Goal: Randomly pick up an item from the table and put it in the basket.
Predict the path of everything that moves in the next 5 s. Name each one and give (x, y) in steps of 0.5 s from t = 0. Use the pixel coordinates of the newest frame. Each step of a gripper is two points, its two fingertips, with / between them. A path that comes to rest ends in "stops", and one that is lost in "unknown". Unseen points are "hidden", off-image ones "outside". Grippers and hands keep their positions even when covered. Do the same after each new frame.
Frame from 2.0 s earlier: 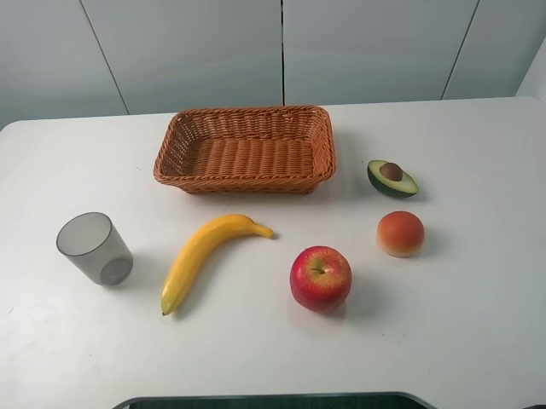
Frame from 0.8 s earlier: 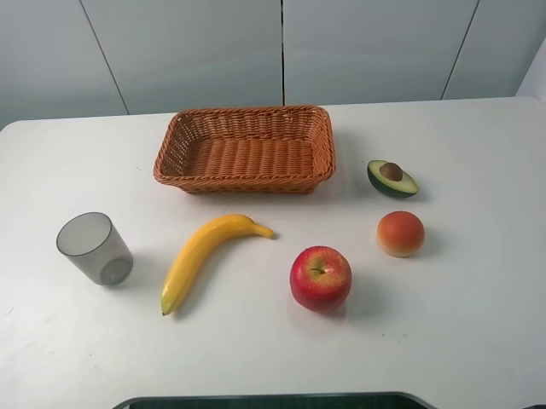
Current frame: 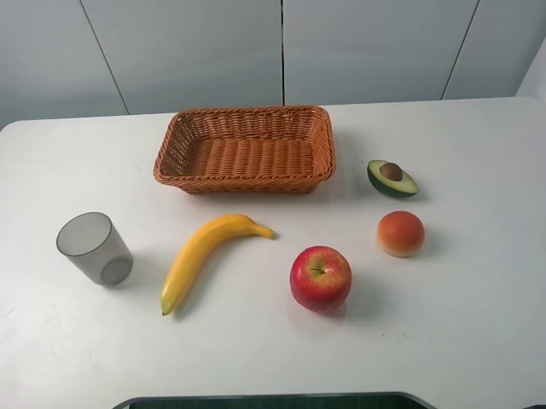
black robot gripper: outside outside outside outside (328, 209)/(323, 203) (243, 238)/(240, 234) (235, 261)/(220, 249) (238, 276)/(219, 246) (237, 280)/(219, 247) (239, 279)/(217, 253) (242, 277)/(219, 251)

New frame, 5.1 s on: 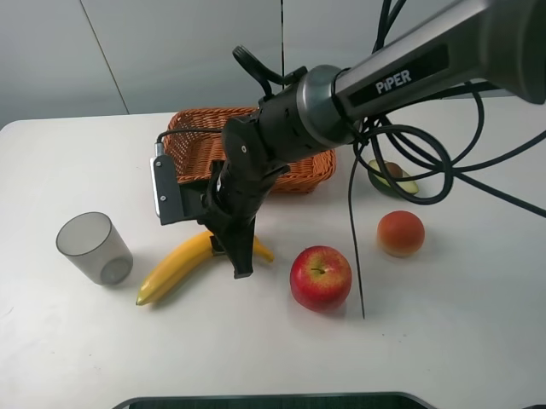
yellow banana: (198, 256) (201, 233) (218, 170) (239, 98) (245, 116) (251, 138) (253, 144) stops
black robot gripper: (242, 276)/(219, 251) (252, 253)/(226, 231) (263, 200)/(243, 174) (276, 138)/(262, 107) (275, 141)/(262, 116) (273, 147)/(261, 128) (281, 127)/(268, 114) (362, 119)/(356, 109) (447, 124)/(443, 112) outside outside

